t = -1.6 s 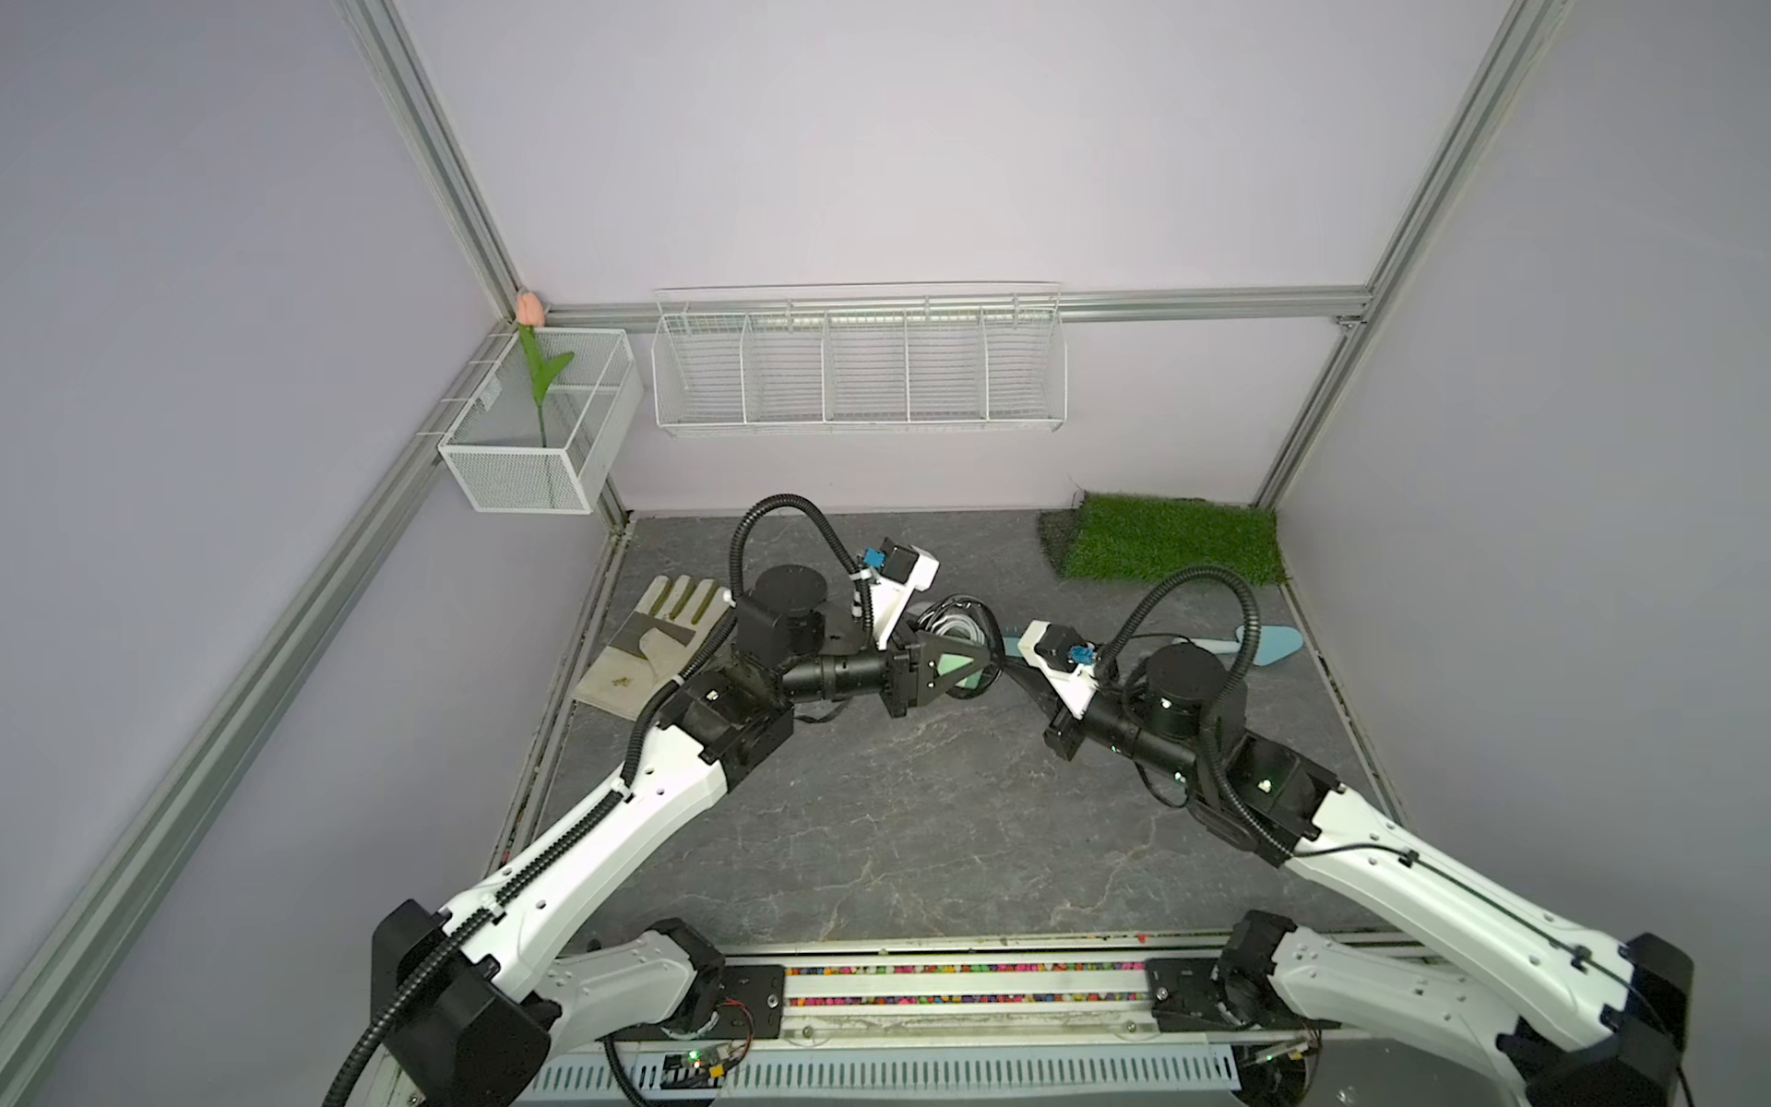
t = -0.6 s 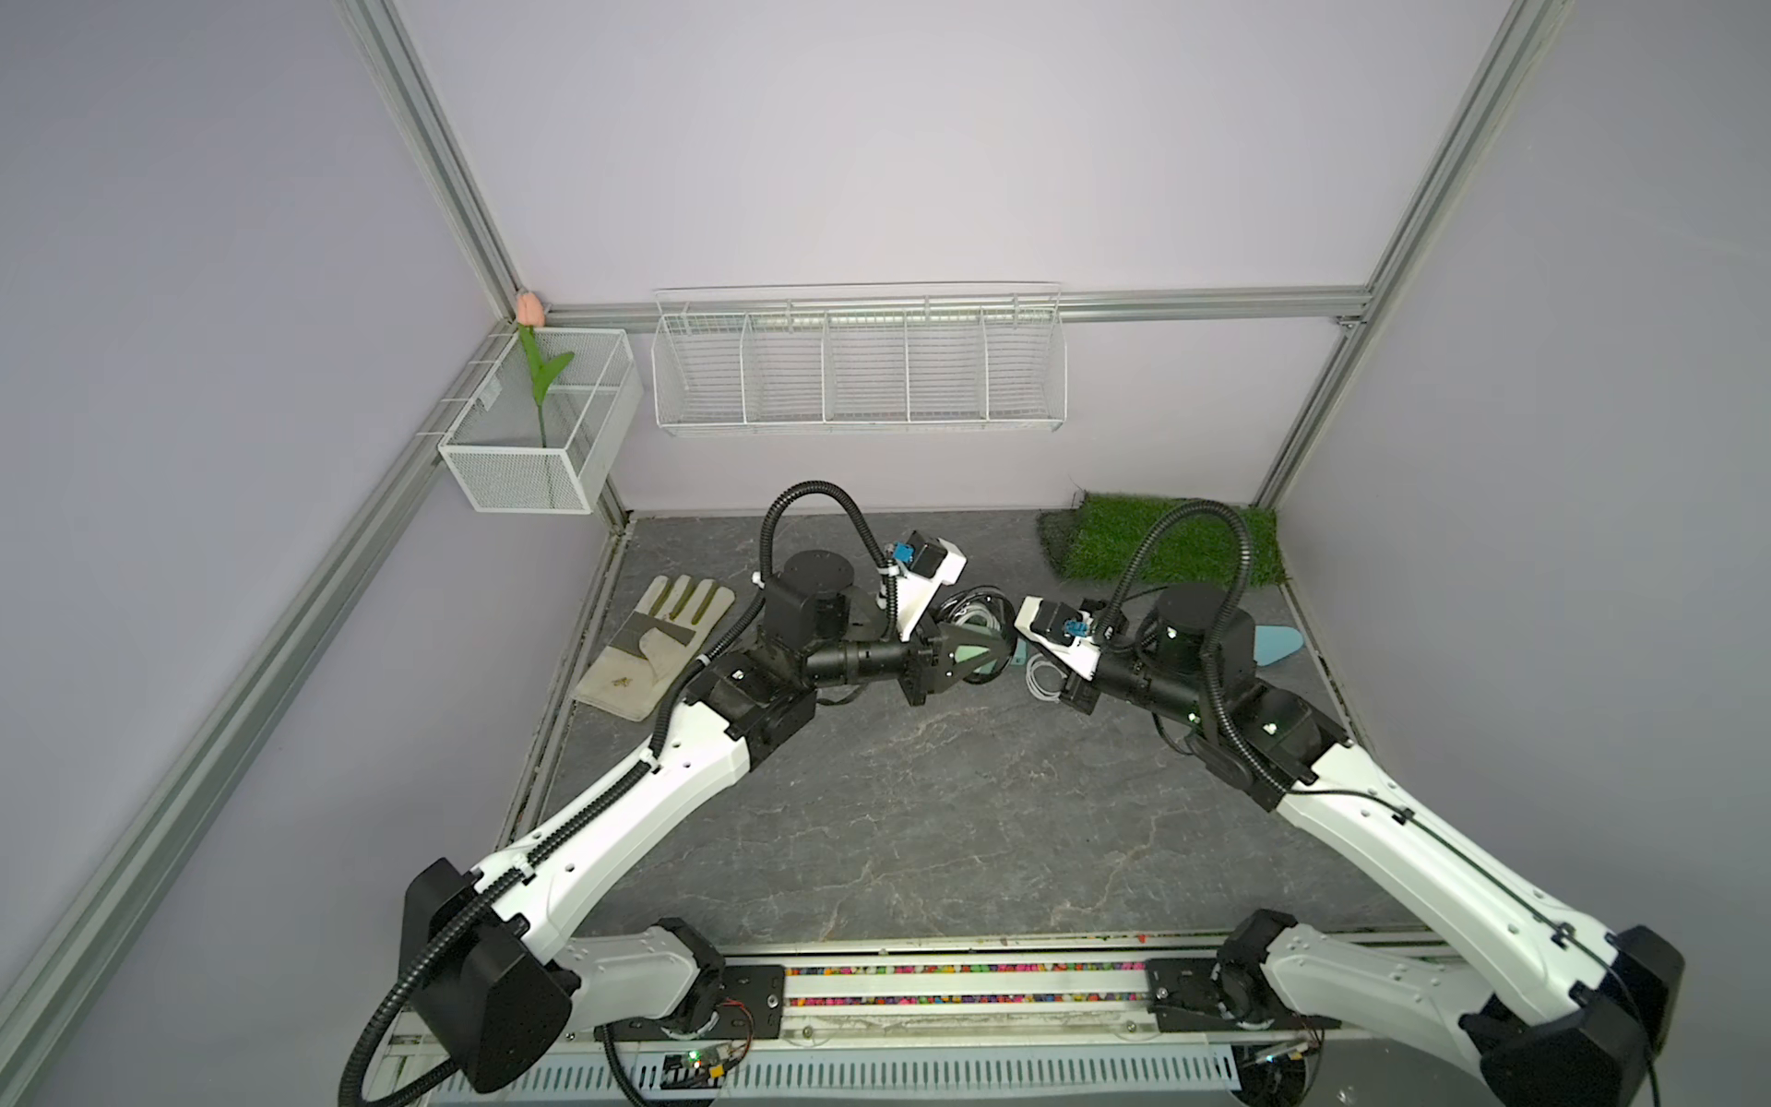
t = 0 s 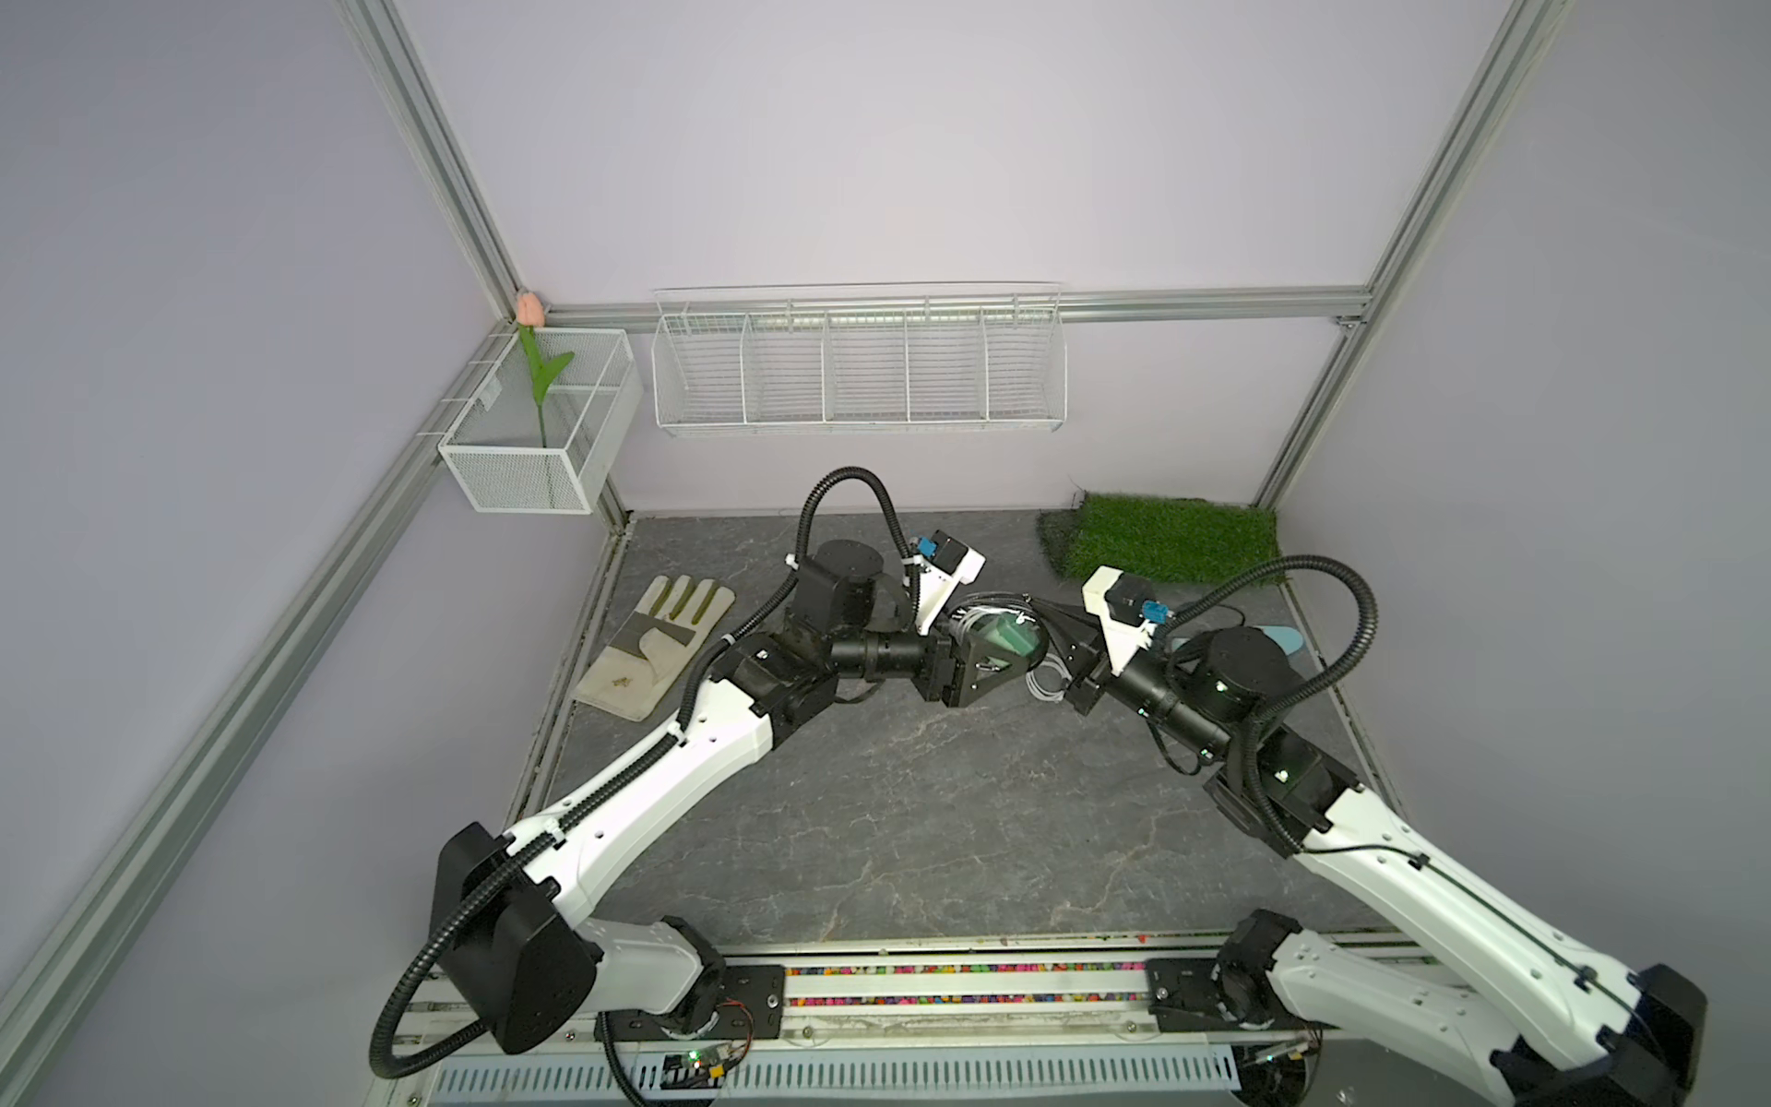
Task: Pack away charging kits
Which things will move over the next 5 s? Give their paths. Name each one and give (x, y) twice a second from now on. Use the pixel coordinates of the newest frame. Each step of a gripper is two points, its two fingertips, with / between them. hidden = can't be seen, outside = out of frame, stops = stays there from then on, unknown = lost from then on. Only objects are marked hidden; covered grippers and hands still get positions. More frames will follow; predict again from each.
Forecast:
round clear pouch with black rim and green charger: (1002, 637) (999, 610) (992, 586) (974, 569) (960, 537) (924, 524) (919, 529) (897, 535) (888, 530) (906, 550) (935, 594)
left gripper: (1029, 659)/(1015, 625) (992, 642)/(977, 604) (961, 623)/(945, 584) (952, 595)/(940, 571) (944, 567)/(935, 556) (915, 564)/(904, 553) (890, 557)/(880, 549) (885, 543)/(876, 536) (883, 534)/(873, 528) (898, 555)/(890, 547) (927, 593)/(919, 582)
right gripper: (1029, 612)/(1035, 601) (1022, 587)/(1027, 577) (1012, 563)/(1017, 555) (993, 543)/(999, 535) (977, 509)/(982, 501) (949, 499)/(954, 490) (962, 523)/(968, 515) (935, 545)/(941, 537) (929, 540)/(935, 532) (955, 578)/(976, 554) (992, 666)/(1041, 611)

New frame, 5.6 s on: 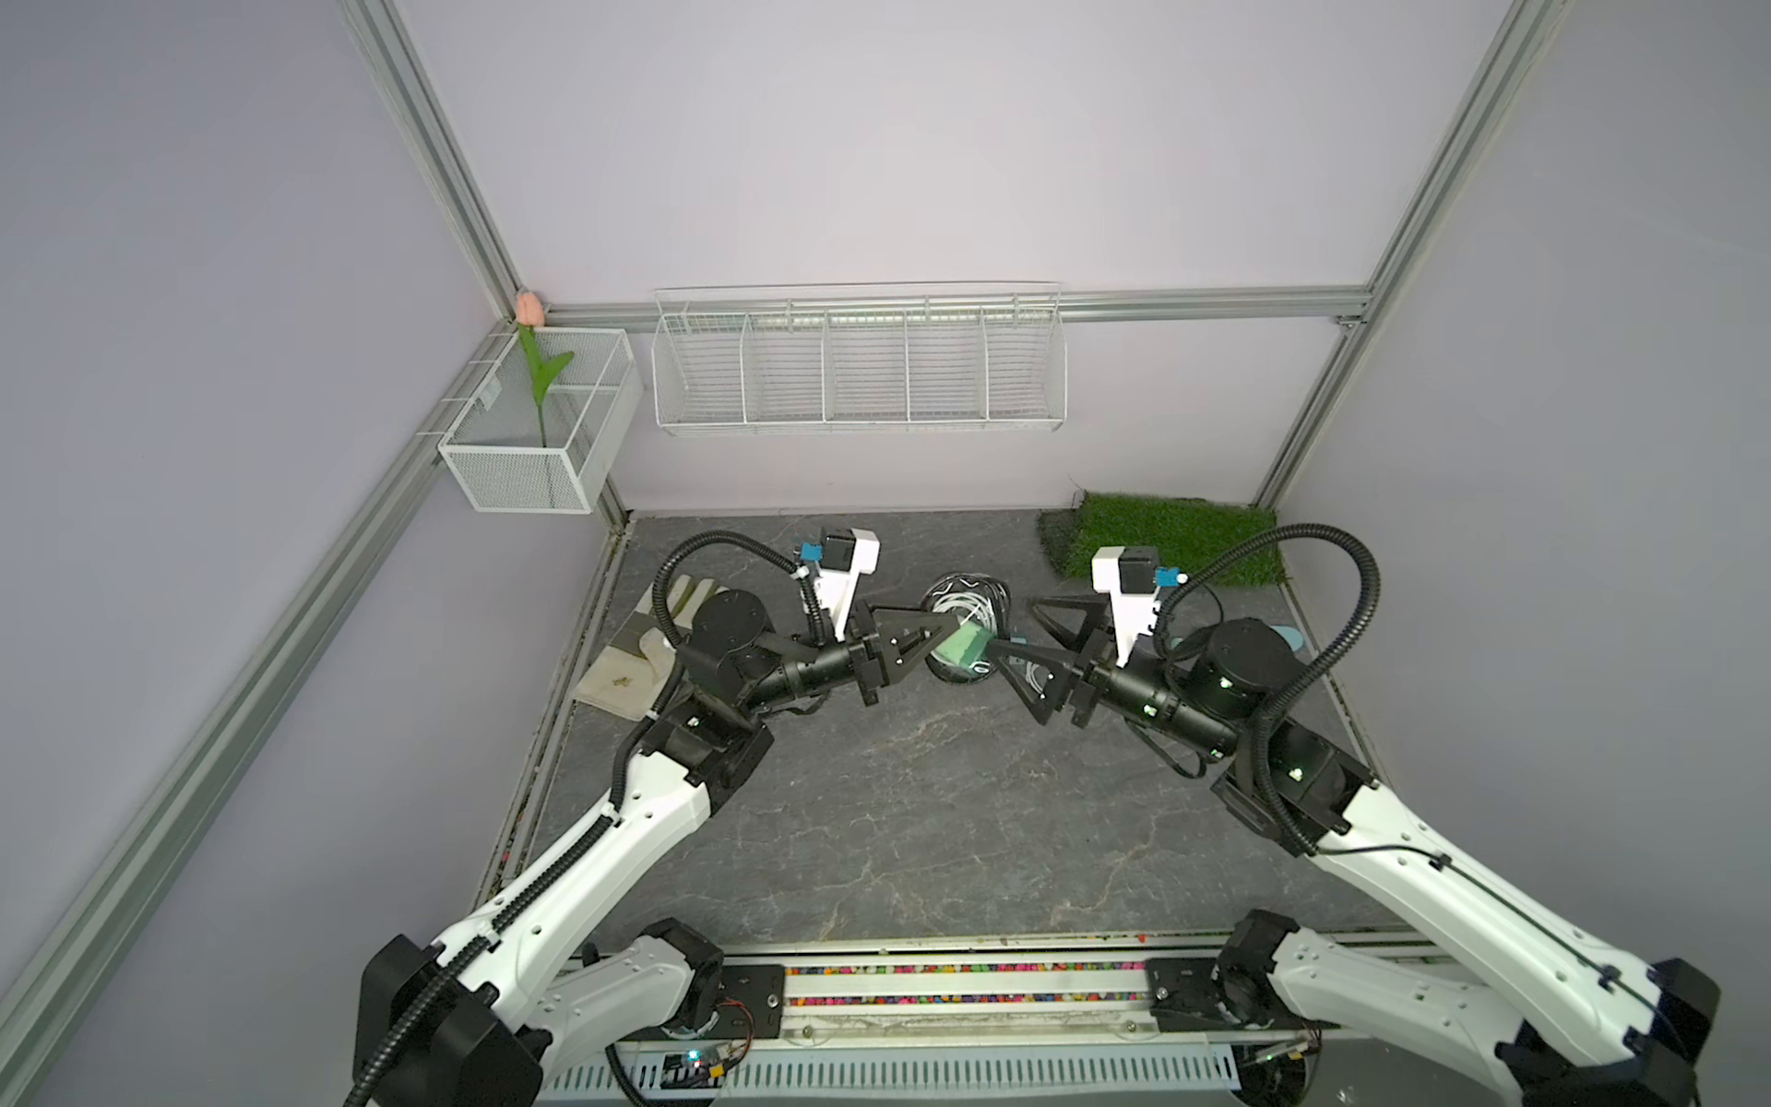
round clear pouch with black rim and green charger: (963, 628) (968, 625) (965, 604) (951, 579) (949, 581) (945, 582) (944, 584) (944, 587) (944, 588) (946, 595) (959, 621)
right gripper: (988, 645)/(1027, 603) (975, 624)/(1001, 600) (986, 599)/(999, 583) (970, 579)/(989, 563) (966, 581)/(993, 560) (971, 629)/(992, 610) (946, 674)/(954, 668) (968, 642)/(976, 633) (980, 628)/(986, 619) (985, 626)/(990, 617) (998, 597)/(1004, 589)

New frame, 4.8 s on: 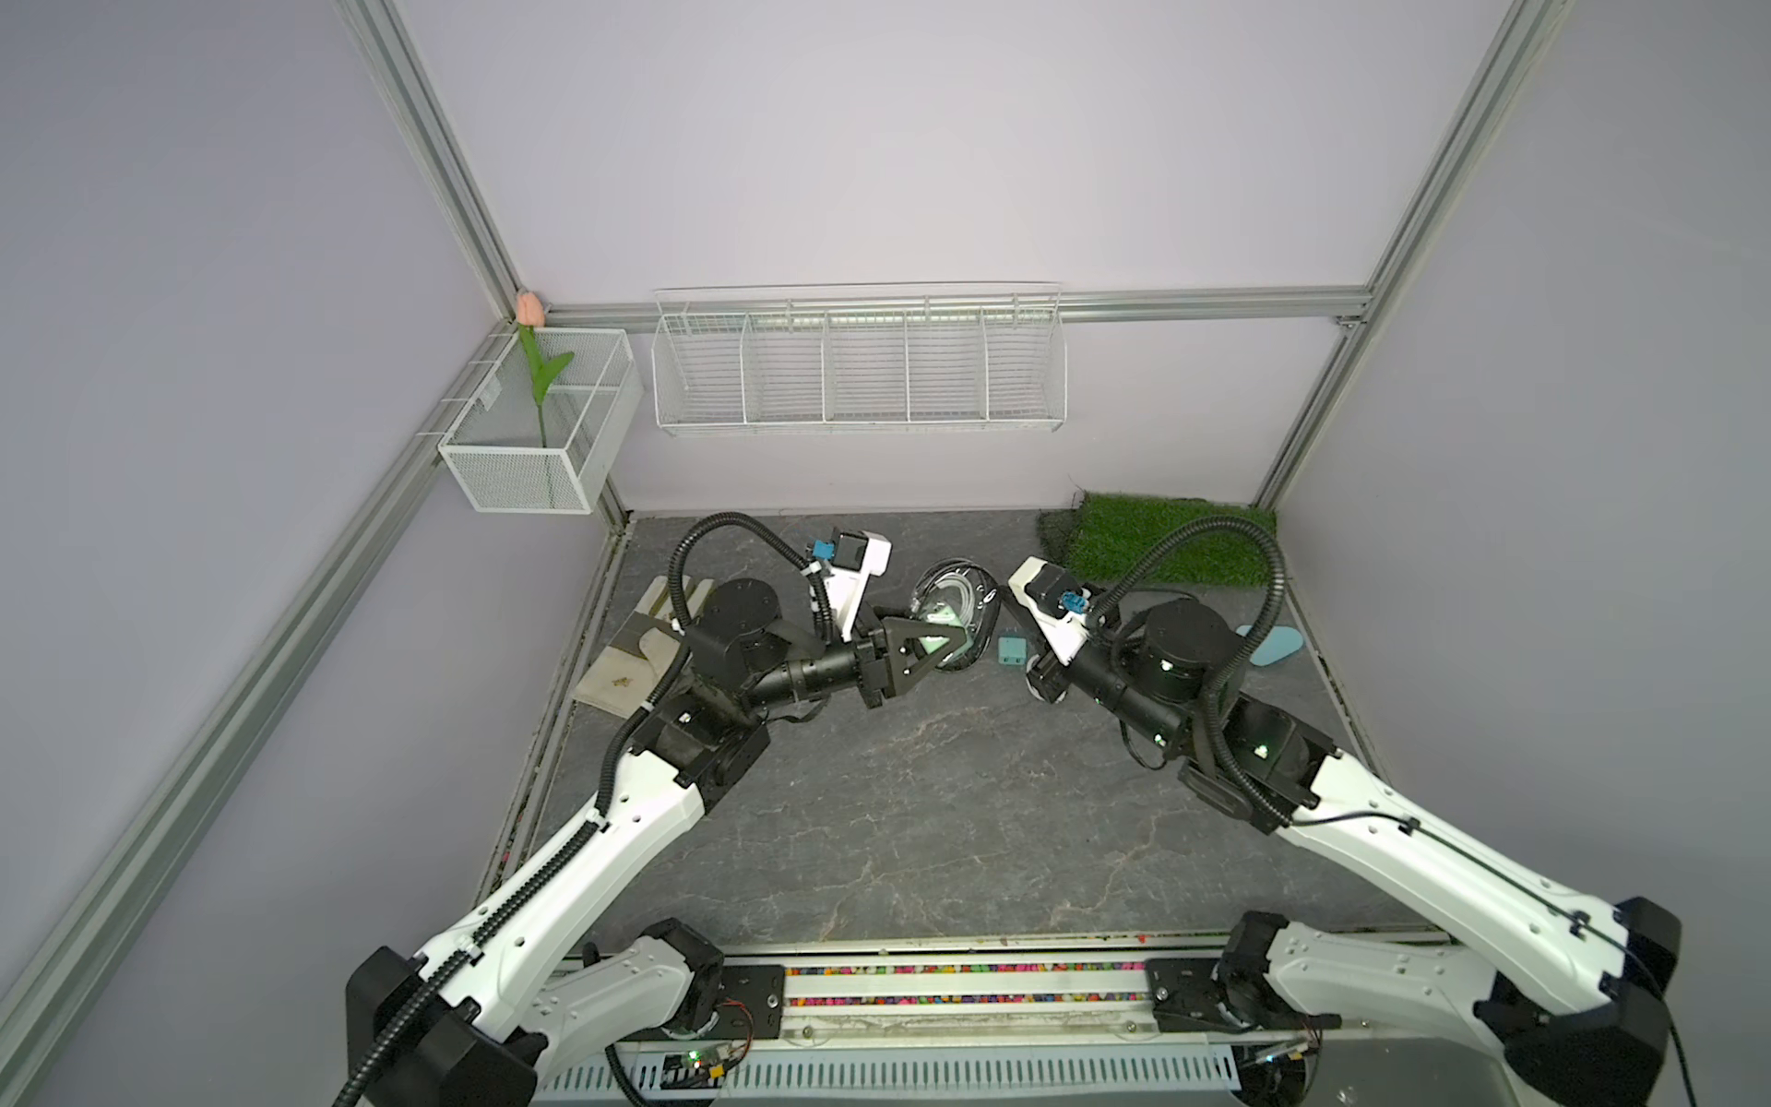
round clear pouch with black rim and green charger: (955, 614) (965, 632) (975, 642) (986, 596) (970, 568) (958, 576) (959, 602) (969, 628) (974, 631) (991, 552) (970, 539)
left gripper: (966, 634)/(955, 623) (980, 656)/(972, 643) (992, 670)/(984, 656) (1002, 659)/(972, 618) (978, 636)/(942, 582) (975, 596)/(956, 585) (978, 625)/(965, 614) (985, 650)/(977, 637) (991, 650)/(982, 637) (1002, 640)/(965, 606) (983, 607)/(940, 568)
right gripper: (999, 598)/(1005, 589) (997, 596)/(1003, 588) (1005, 597)/(1011, 589) (1026, 558)/(1031, 550) (1018, 546)/(1024, 537) (1005, 553)/(1013, 545) (1005, 571)/(1011, 563) (999, 589)/(1005, 581) (996, 592)/(1002, 584) (1030, 518)/(1036, 509) (1016, 518)/(1021, 509)

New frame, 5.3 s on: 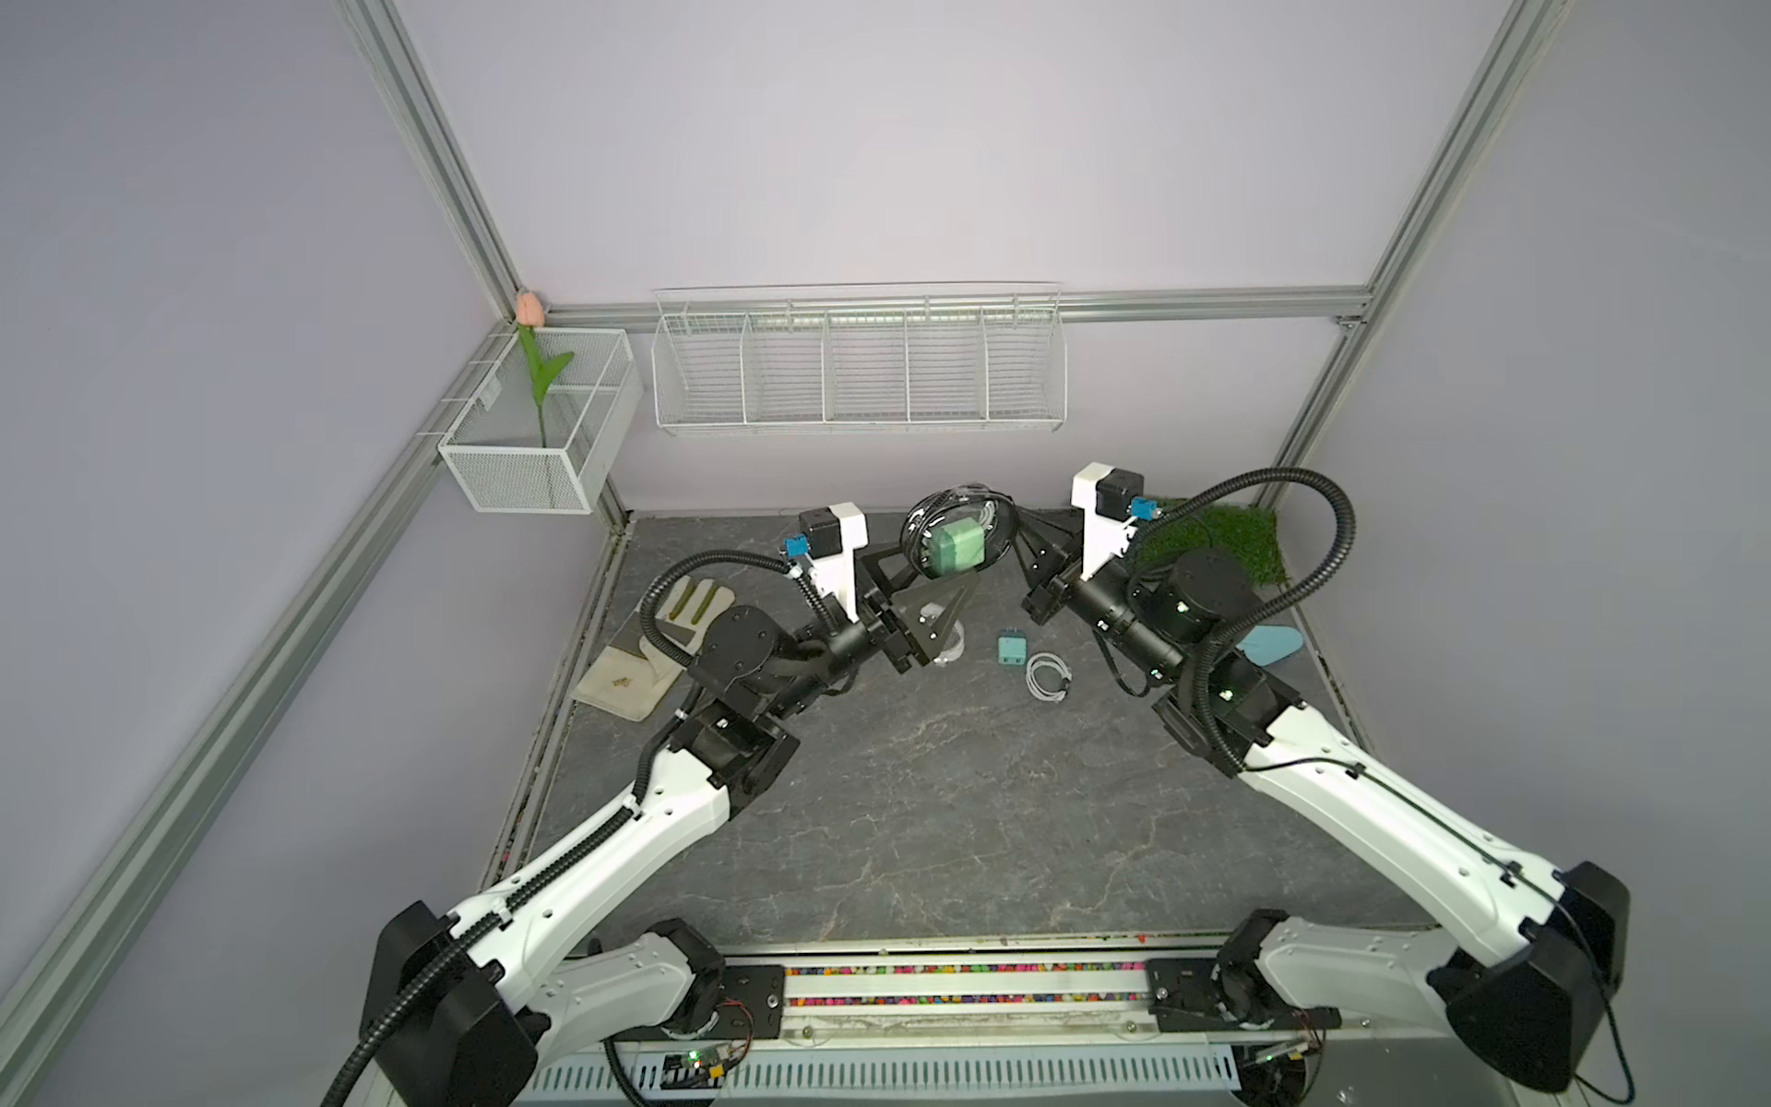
round clear pouch with black rim and green charger: (957, 531) (963, 526) (978, 570) (979, 577) (960, 573) (966, 581) (985, 598) (924, 609) (863, 621) (847, 637) (858, 653)
left gripper: (971, 587)/(924, 545) (958, 563)/(942, 550) (973, 608)/(956, 597) (974, 612)/(958, 599) (988, 573)/(977, 565) (993, 582)/(982, 567) (1010, 609)/(996, 584) (947, 617)/(933, 592) (883, 625)/(869, 600) (858, 618)/(843, 593) (865, 607)/(850, 581)
right gripper: (1007, 518)/(1013, 509) (1012, 518)/(1018, 509) (1034, 543)/(1039, 535) (1033, 551)/(1038, 542) (1007, 551)/(1013, 542) (1005, 552)/(1011, 544) (1007, 556)/(1013, 548) (1020, 583)/(1021, 563) (1033, 609)/(1029, 578) (1031, 623)/(1025, 589) (1012, 627)/(1006, 595)

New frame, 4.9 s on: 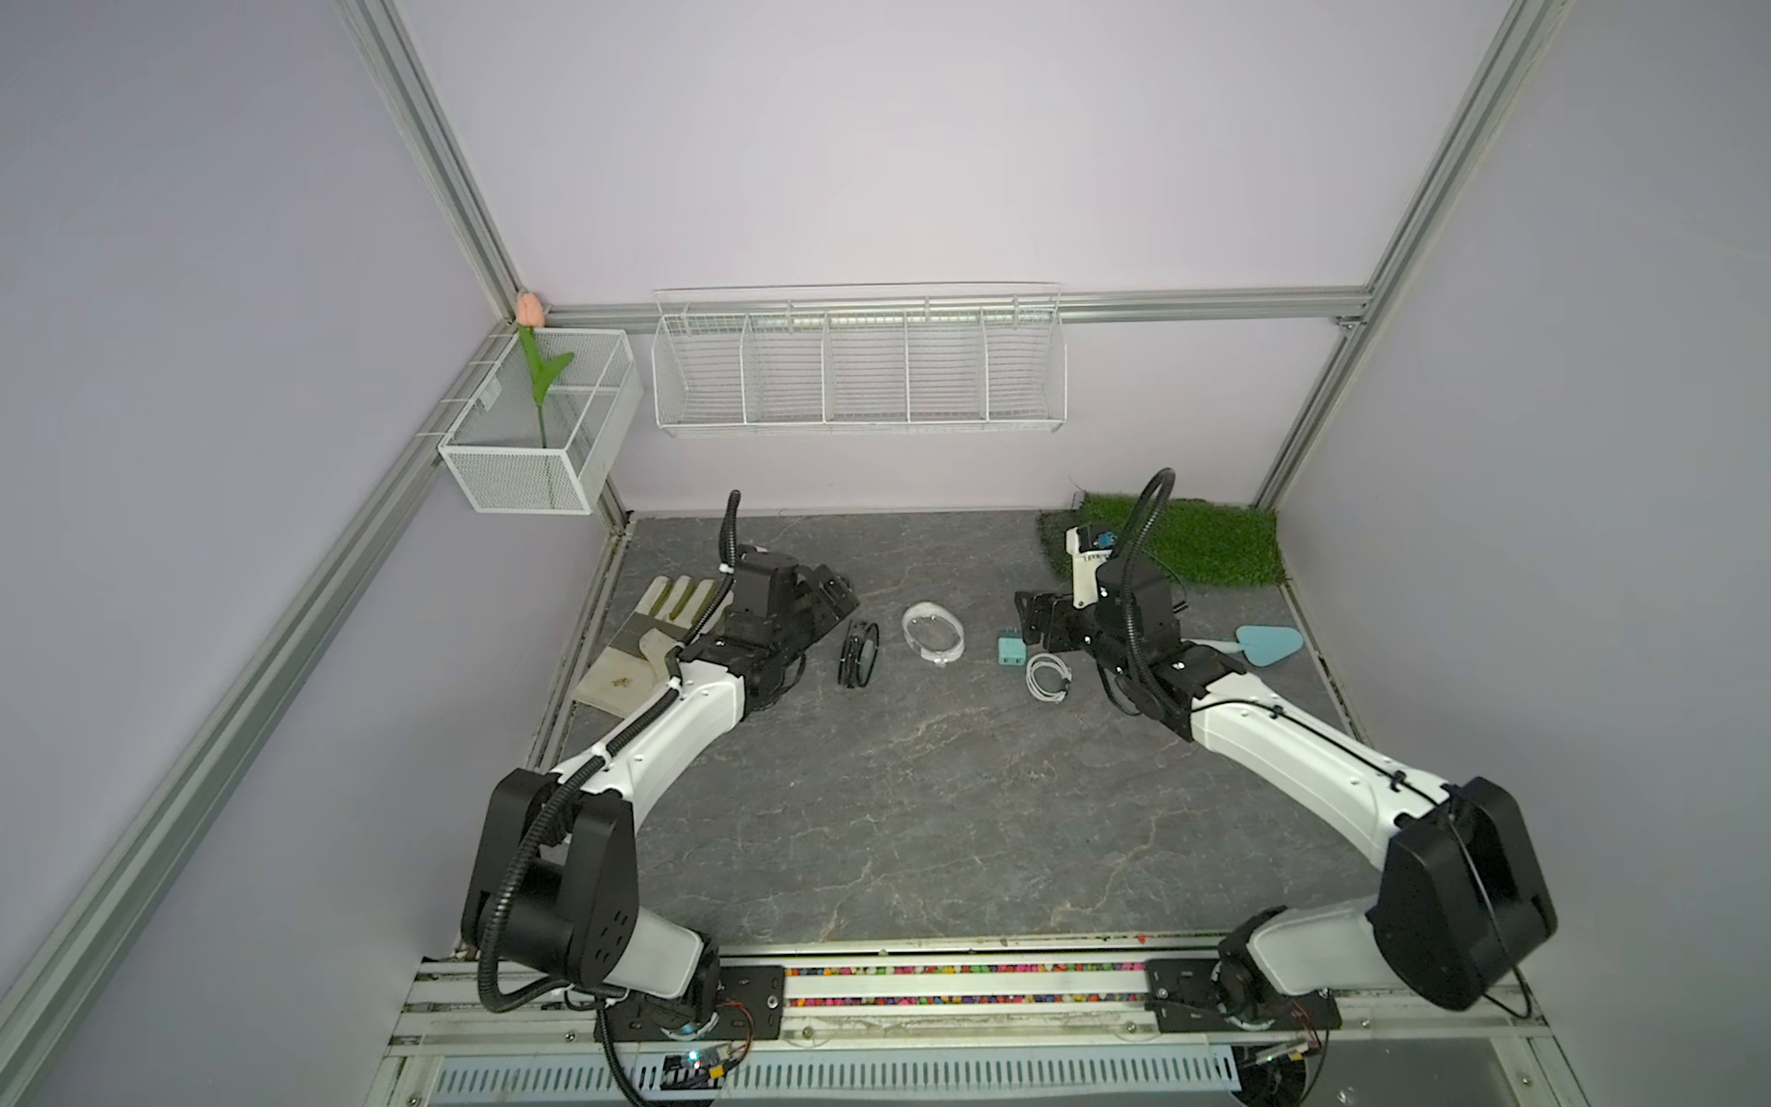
round clear pouch with black rim and green charger: (858, 653) (858, 653) hidden (819, 631) stops
left gripper: (858, 603)/(841, 578) (894, 632)/(885, 606) (911, 638)/(904, 611) (915, 612)/(902, 588) (939, 628)/(924, 619) (941, 642)/(925, 639) (936, 654)/(922, 648) (950, 657)/(936, 652) (956, 663)/(942, 657) (947, 661)/(934, 656) (940, 661)/(926, 658)
right gripper: (1021, 628)/(1015, 595) (994, 628)/(989, 597) (996, 631)/(991, 602) (1004, 638)/(999, 609) (1024, 655)/(1021, 623) (1032, 665)/(1029, 629) (1030, 668)/(1030, 634) (1033, 670)/(1033, 637) (1035, 670)/(1035, 637) (1045, 677)/(1049, 645) (1037, 685)/(1045, 656)

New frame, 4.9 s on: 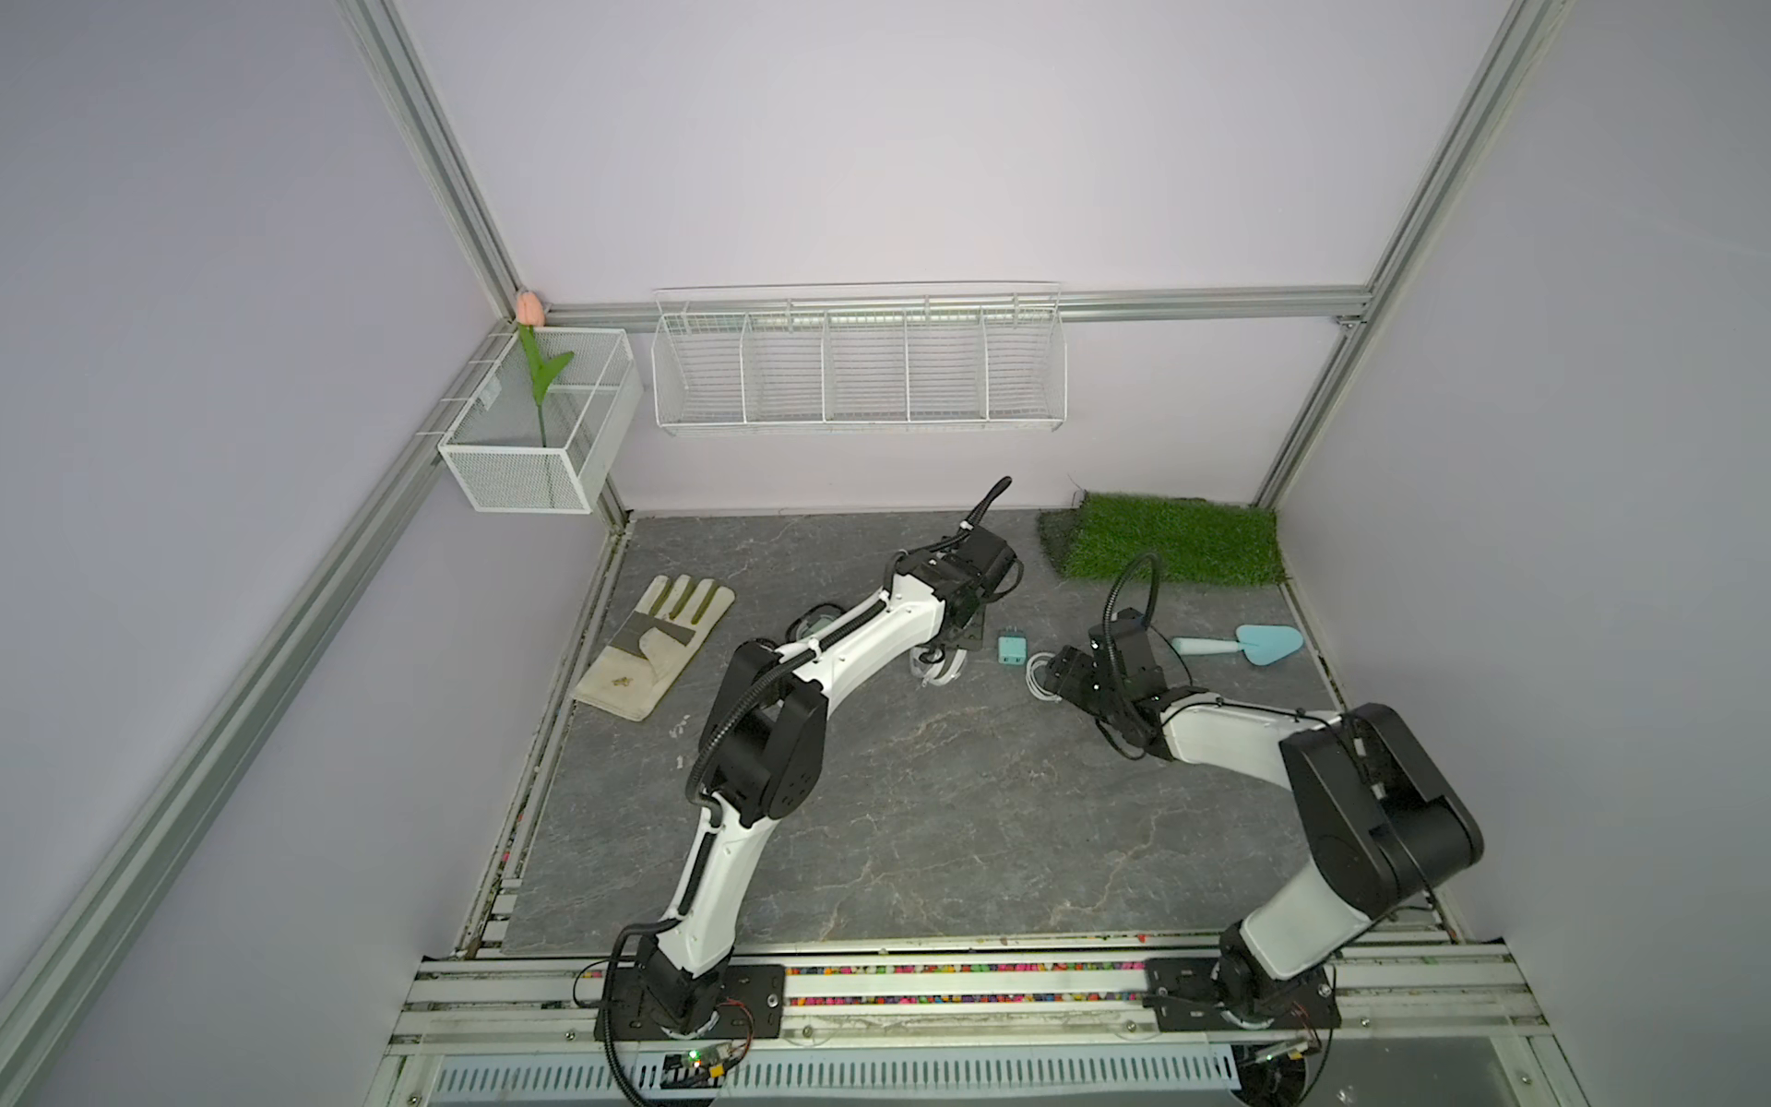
larger coiled white cable: (938, 659) (944, 667) (949, 675) (951, 678) (932, 673) (920, 687) (912, 696) (920, 689) stops
left gripper: (941, 659)/(927, 656) (935, 670)/(921, 664) (933, 678)/(919, 673) (933, 672)/(925, 658) (907, 668)/(902, 655) (905, 688)/(896, 677) (904, 702)/(892, 694) (910, 696)/(899, 690) stops
right gripper: (1043, 684)/(1052, 656) (1013, 689)/(1018, 659) (977, 692)/(982, 664) (973, 692)/(976, 670) (963, 699)/(962, 677) (960, 688)/(953, 657) (966, 679)/(956, 644) (1009, 683)/(1006, 654) (1042, 686)/(1045, 663) (1036, 687)/(1042, 668) (1029, 689)/(1035, 673)

